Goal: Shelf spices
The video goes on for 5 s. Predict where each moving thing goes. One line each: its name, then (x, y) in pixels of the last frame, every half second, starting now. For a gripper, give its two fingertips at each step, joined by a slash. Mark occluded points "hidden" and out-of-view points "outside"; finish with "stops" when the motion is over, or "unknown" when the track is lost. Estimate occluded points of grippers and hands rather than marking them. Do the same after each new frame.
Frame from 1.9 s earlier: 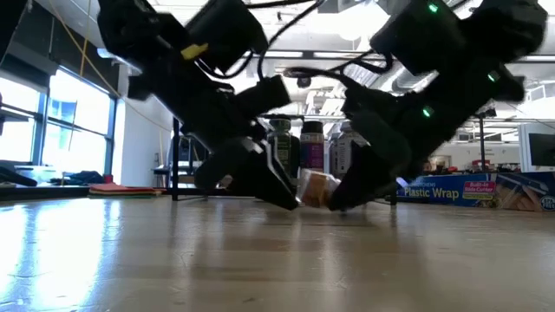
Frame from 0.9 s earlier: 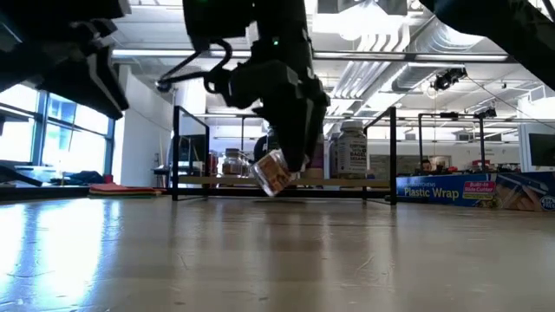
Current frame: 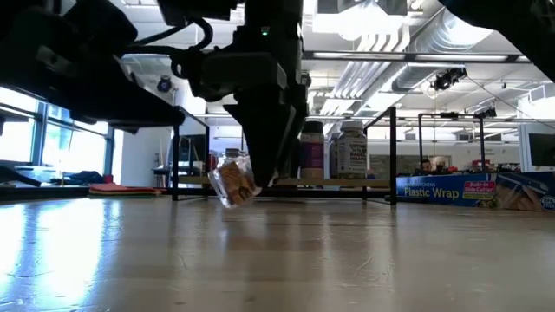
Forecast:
small glass spice jar: (238, 180) (232, 182) (225, 185) (214, 186) (206, 186) stops
robot's left gripper: (181, 118)/(180, 118) (200, 182)/(200, 182) (197, 187)/(197, 187) (189, 199)/(189, 199) (163, 164)/(163, 164) (142, 142)/(142, 142) (133, 140)/(133, 140) (145, 134)/(145, 134) (146, 136)/(146, 136) (155, 135)/(155, 135) (167, 136)/(167, 136)
robot's right gripper: (265, 184)/(272, 181) (248, 185)/(258, 183) (246, 184)/(256, 183) (225, 177)/(243, 176) (264, 174)/(266, 158) (305, 109)/(298, 96) (355, 121)/(337, 115) (287, 103)/(286, 133) (189, 107)/(201, 121) (191, 163)/(197, 162) (189, 168)/(195, 166)

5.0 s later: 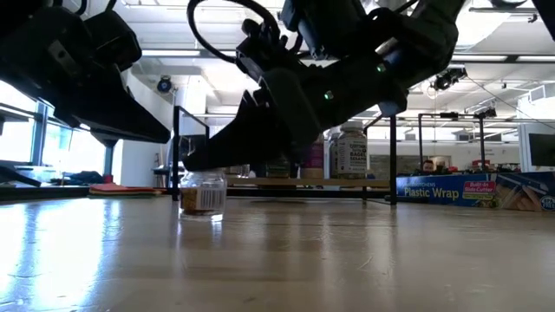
small glass spice jar: (203, 186) (202, 180) (203, 166) (210, 134) (224, 141) (219, 142) (215, 142) (217, 160) (223, 161) (227, 162) (229, 162)
robot's left gripper: (167, 136)/(167, 136) (167, 134)/(167, 134) (159, 126)/(159, 126) (151, 86)/(151, 86) (171, 130)/(171, 130) (185, 131)/(185, 131) stops
robot's right gripper: (189, 168)/(195, 166) (189, 166)/(194, 166) (189, 141)/(196, 143) (198, 115)/(208, 114) (214, 131)/(223, 130) (214, 139)/(223, 137) (205, 122)/(214, 121) (205, 144)/(214, 144) (212, 148)/(222, 146) (217, 150)/(230, 146) (214, 149)/(229, 143)

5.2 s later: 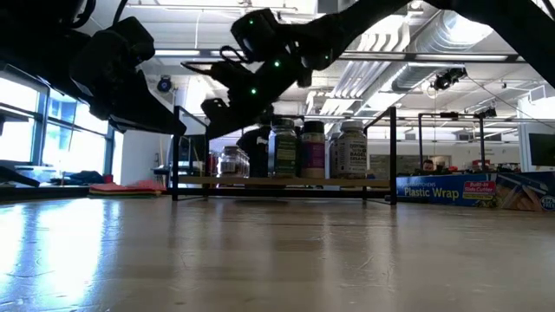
robot's left gripper: (185, 130)/(185, 130) (182, 129)/(182, 129) (190, 112)/(190, 112) (191, 111)/(191, 111) (191, 112)/(191, 112) (190, 112)/(190, 112) (191, 112)/(191, 112) (190, 113)/(190, 113) (190, 112)/(190, 112) (190, 112)/(190, 112) (188, 71)/(188, 71)
robot's right gripper: (207, 139)/(223, 133) (237, 114)/(239, 107) (305, 87)/(304, 86) (291, 115)/(291, 115) (290, 129)/(290, 129) (280, 127)/(281, 127) (275, 124)/(276, 124) (280, 100)/(278, 101) (277, 143)/(277, 143) (271, 142)/(271, 142) (266, 94)/(266, 94)

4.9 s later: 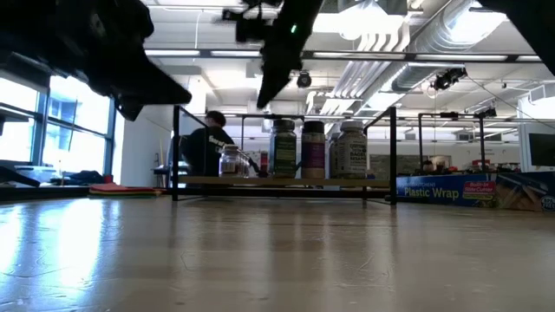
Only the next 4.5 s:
robot's left gripper: (190, 99)/(190, 99) (156, 3)/(156, 3) (140, 58)/(140, 58) (136, 64)/(136, 64) (143, 89)/(143, 89) (143, 89)/(143, 89) (142, 77)/(142, 77) (141, 66)/(141, 66) stops
robot's right gripper: (259, 117)/(259, 117) (372, 44)/(371, 44) (436, 34)/(436, 35) (458, 38)/(457, 38) (466, 50)/(466, 51) stops

